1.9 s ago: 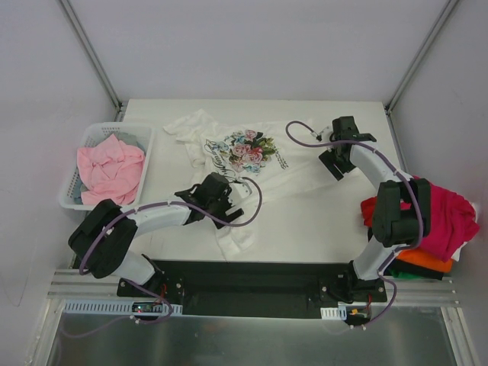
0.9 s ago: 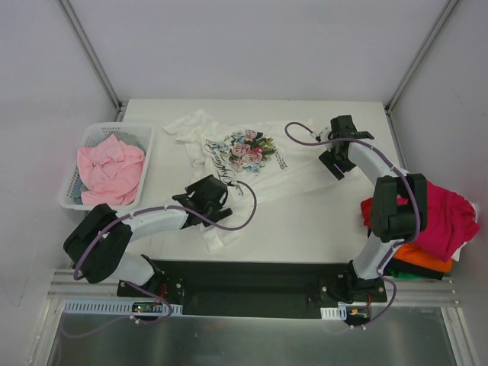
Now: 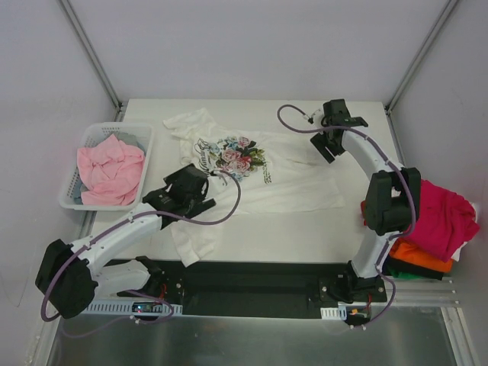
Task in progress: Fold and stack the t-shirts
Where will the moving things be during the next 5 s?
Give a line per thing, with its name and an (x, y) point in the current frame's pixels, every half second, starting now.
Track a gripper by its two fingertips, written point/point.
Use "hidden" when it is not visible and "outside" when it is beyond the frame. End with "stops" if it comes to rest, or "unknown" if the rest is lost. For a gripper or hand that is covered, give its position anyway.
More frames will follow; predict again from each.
robot's left gripper: (176, 179)/(190, 203) (192, 164)/(206, 187) (195, 166)/(209, 188) (197, 169)/(210, 191) (196, 168)/(210, 190) (196, 171)/(210, 192) (197, 179)/(210, 201) stops
robot's right gripper: (333, 159)/(349, 146) (316, 143)/(330, 131) (307, 143)/(317, 134) (301, 143)/(307, 137) (302, 147)/(306, 143) (306, 144)/(306, 144) (309, 137)/(309, 137) (312, 128)/(312, 128) (314, 119)/(314, 119) (321, 105)/(321, 105) (325, 99)/(325, 99)

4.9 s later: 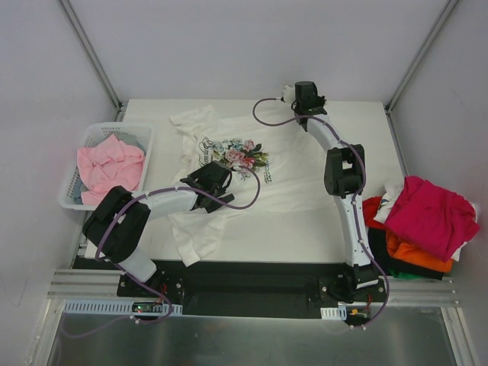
white floral-print t-shirt: (251, 171) (252, 169) (252, 170) (252, 170) (252, 170) (252, 170) (252, 170) (252, 169) (253, 162) (254, 155) (255, 156)
robot's left gripper: (199, 180)/(211, 202) (199, 180)/(211, 202) (198, 180)/(210, 202) (200, 179)/(212, 201) (204, 161)/(218, 183) (190, 172)/(204, 195) (196, 170)/(206, 193) (195, 167)/(204, 190) (196, 153)/(204, 176) (195, 141)/(203, 164) (192, 151)/(200, 173)
robot's right gripper: (325, 100)/(325, 100) (325, 91)/(325, 90) (322, 95)/(325, 85) (326, 123)/(337, 107) (323, 155)/(342, 138) (324, 188)/(342, 171) (321, 187)/(338, 169) (317, 180)/(333, 162) (317, 171)/(332, 153) (319, 165)/(335, 147) (322, 168)/(338, 150)

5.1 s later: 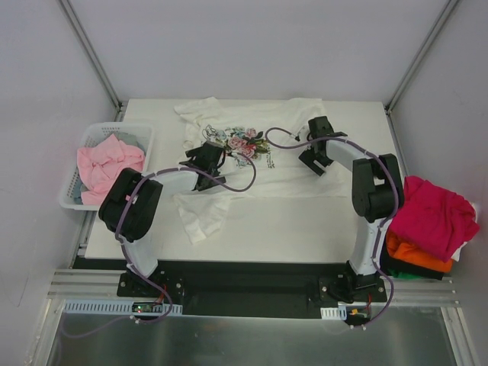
robot's left gripper: (192, 155)/(200, 178) (196, 147)/(205, 171) (194, 117)/(205, 138) (188, 110)/(199, 130) (183, 109)/(194, 129) (178, 114)/(188, 134) (168, 108)/(177, 129) (163, 102)/(171, 122) (162, 103)/(171, 123) (153, 89)/(171, 110) (181, 164)/(193, 188)
robot's right gripper: (324, 171)/(339, 153) (327, 177)/(343, 159) (324, 156)/(342, 139) (323, 164)/(340, 147) (322, 171)/(338, 154) (322, 171)/(339, 154) (325, 174)/(341, 156) (326, 174)/(343, 156) (327, 175)/(343, 157) (327, 171)/(344, 153) (333, 199)/(349, 179)

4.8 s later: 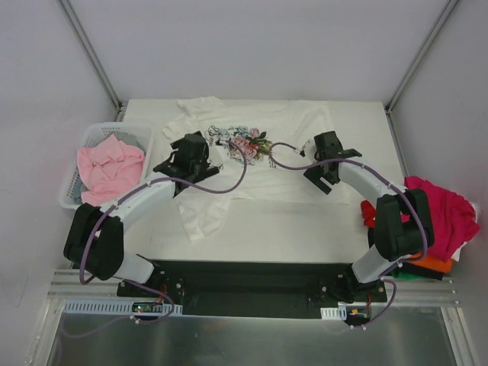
robot's left gripper: (181, 143)/(193, 167) (189, 179)/(201, 204) (194, 204)/(202, 230) (198, 212)/(205, 239) (202, 214)/(208, 240) (207, 210)/(212, 234) (207, 207)/(212, 230) (207, 207)/(212, 230) (207, 207)/(213, 229) (209, 214)/(212, 224) (208, 220)/(208, 221)
robot's right gripper: (329, 187)/(346, 167) (334, 210)/(349, 191) (333, 210)/(348, 192) (332, 209)/(347, 191) (333, 208)/(347, 189) (333, 208)/(347, 189) (336, 207)/(350, 189) (334, 205)/(348, 190) (334, 206)/(345, 194) (338, 204)/(342, 200) (341, 202)/(341, 202)

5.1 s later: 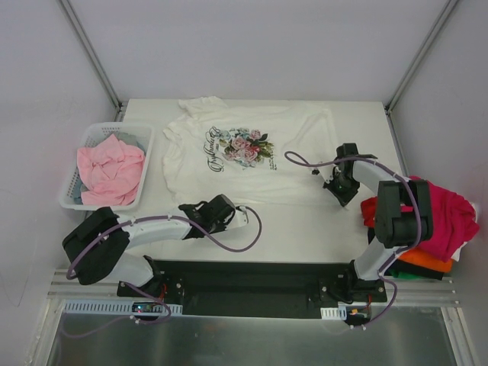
white floral-print t-shirt: (252, 159) (255, 163) (255, 158) (255, 150) (255, 148) stops
robot's left gripper: (206, 222)/(206, 222) (200, 217)/(200, 218) (200, 195)/(200, 195) (196, 163)/(196, 164) (198, 154)/(198, 154) (200, 148)/(200, 148) (195, 146)/(196, 148) (194, 147)/(196, 155) (198, 139)/(201, 152) (205, 145)/(210, 165) (209, 146)/(214, 164)
robot's right gripper: (343, 204)/(343, 204) (350, 205)/(350, 205) (352, 193)/(352, 193) (347, 173)/(347, 173) (346, 169)/(346, 169) (345, 164)/(345, 164) (341, 156)/(341, 156) (336, 161)/(345, 152) (331, 173)/(346, 157) stops

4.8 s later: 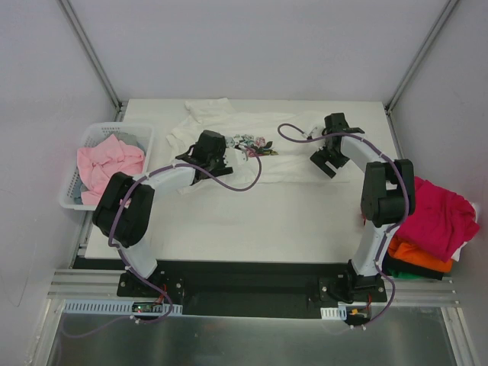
robot's left gripper: (208, 147)/(213, 166) (210, 147)/(215, 165) (210, 154)/(213, 166) (210, 161)/(210, 161) (212, 145)/(212, 146) (207, 129)/(208, 132) (194, 126)/(204, 148) (187, 134)/(199, 156) (189, 144)/(200, 165) (185, 155)/(188, 161) (186, 151)/(187, 151)

